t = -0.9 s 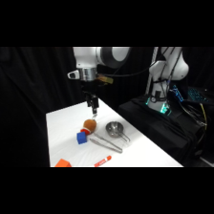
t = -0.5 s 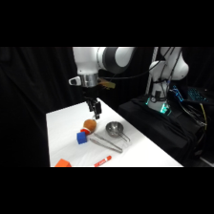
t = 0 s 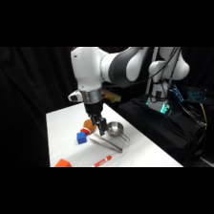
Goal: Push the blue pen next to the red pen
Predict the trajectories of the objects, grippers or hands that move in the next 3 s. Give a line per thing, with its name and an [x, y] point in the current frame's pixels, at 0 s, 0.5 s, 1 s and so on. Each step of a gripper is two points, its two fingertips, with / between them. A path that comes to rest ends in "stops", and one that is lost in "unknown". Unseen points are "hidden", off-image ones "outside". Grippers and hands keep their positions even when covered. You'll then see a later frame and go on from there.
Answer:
black robot gripper: [102, 135]/[94, 125] [104, 154]/[95, 141] outside outside outside outside outside

